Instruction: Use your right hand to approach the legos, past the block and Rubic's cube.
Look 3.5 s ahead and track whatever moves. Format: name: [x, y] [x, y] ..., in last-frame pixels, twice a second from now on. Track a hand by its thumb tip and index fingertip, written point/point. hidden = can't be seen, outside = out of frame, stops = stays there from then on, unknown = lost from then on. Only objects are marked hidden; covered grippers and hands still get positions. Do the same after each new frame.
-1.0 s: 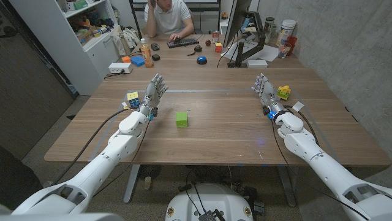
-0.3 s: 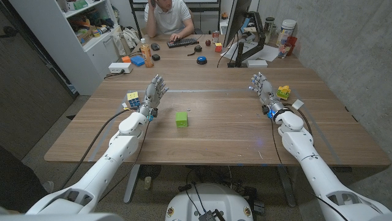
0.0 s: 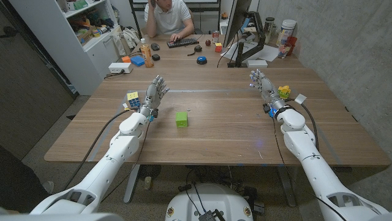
right robot hand: [259, 75]/[257, 69] [252, 70]/[252, 65] [246, 68]/[253, 64] [250, 69]/[258, 60] [261, 71]/[273, 60] [271, 75]/[284, 64] [273, 81]/[286, 72] [272, 86]/[285, 76]
gloved human hand: outside outside outside [18, 10]/[28, 12] [34, 17]/[46, 18] [45, 23]/[57, 25] [48, 30]/[60, 33] [49, 31]/[62, 33]

